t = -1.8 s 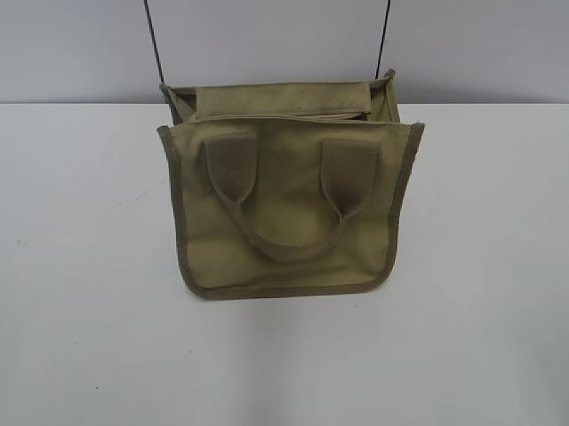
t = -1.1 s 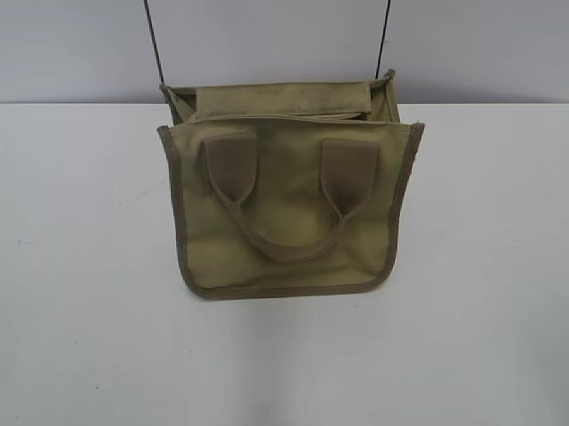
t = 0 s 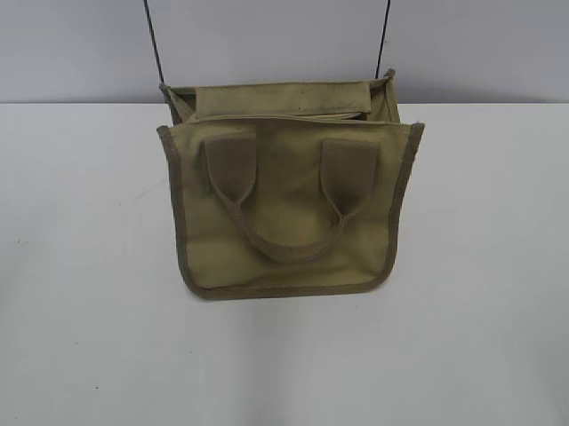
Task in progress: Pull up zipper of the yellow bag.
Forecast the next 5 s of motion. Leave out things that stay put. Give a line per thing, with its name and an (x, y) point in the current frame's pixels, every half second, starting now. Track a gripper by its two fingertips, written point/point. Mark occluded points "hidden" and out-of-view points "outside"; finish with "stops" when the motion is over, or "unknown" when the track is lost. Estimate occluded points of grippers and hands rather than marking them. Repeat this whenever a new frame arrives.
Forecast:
robot's left gripper: outside outside (81, 174)/(109, 188) (161, 190)/(177, 203) (190, 186)/(201, 195) (201, 193)/(211, 201) (204, 185)/(205, 186) (183, 171)/(183, 171) (158, 136)/(159, 136) (146, 148)/(146, 149) (146, 140)/(146, 140)

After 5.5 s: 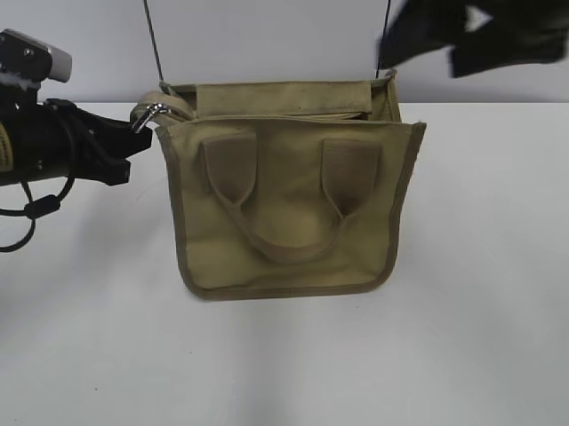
robot's left gripper: (149, 136)/(149, 137) (139, 133)/(140, 134) (140, 128)/(141, 128) (138, 118)/(138, 118) (136, 109)/(137, 110) (138, 108)/(138, 108) (138, 108)/(138, 108) (134, 113)/(135, 114) (135, 111)/(135, 112) (139, 105)/(139, 105) (140, 94)/(140, 94)
robot's right gripper: (399, 67)/(460, 75) (120, 58)/(181, 68) (114, 121)/(161, 126) (129, 131)/(167, 135) (134, 138)/(165, 142) (151, 147)/(159, 148) (155, 127)/(162, 127) (172, 91)/(172, 91) (131, 114)/(172, 122) (150, 144)/(188, 145) (157, 146)/(184, 148)

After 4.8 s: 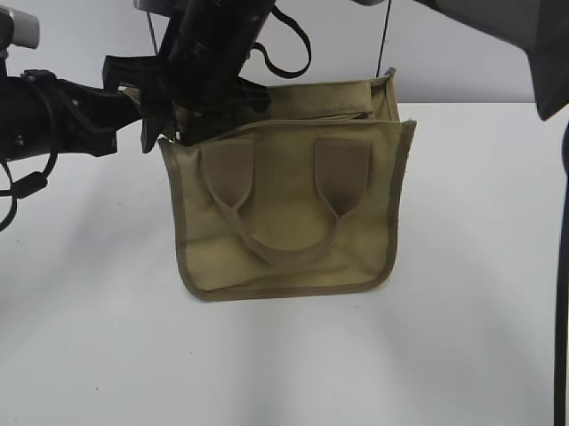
robot's left gripper: (142, 103)/(143, 103) (138, 92)/(139, 92) (136, 97)/(137, 97) (130, 108)/(130, 108) (128, 107)/(128, 107) (122, 108)/(122, 108) (120, 111)/(120, 111) (120, 110)/(120, 111) (105, 102)/(106, 102) (93, 102)/(93, 102) (94, 96)/(95, 97)
robot's right gripper: (143, 150)/(181, 152) (175, 147)/(176, 147) (170, 108)/(170, 108) (168, 91)/(169, 91) (169, 90)/(170, 90) (176, 127)/(176, 127) (175, 118)/(175, 118) (182, 109)/(183, 109) (184, 140)/(184, 140) (210, 134)/(210, 134) (238, 116)/(238, 116)

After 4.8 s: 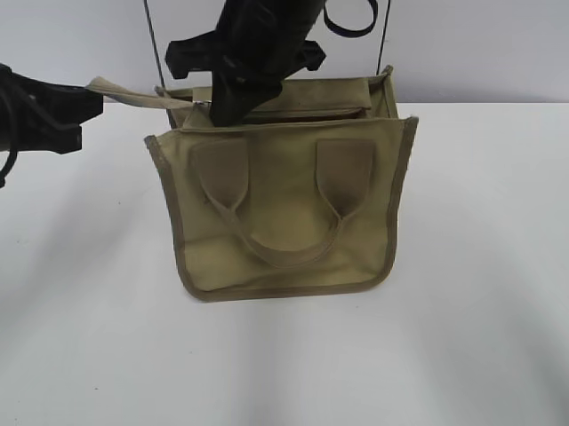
robot's left gripper: (94, 100)/(94, 100) (95, 95)/(95, 96) (94, 92)/(94, 92) (94, 91)/(94, 91) (93, 91)/(93, 91) (56, 136)/(101, 147) (54, 258)/(91, 269) outside outside outside outside
robot's right gripper: (226, 127)/(226, 127) (270, 130)/(270, 130) (306, 115)/(306, 115) (366, 131)/(366, 131) (399, 120)/(399, 120) (403, 131)/(448, 92) (431, 51)/(490, 19) outside outside outside outside

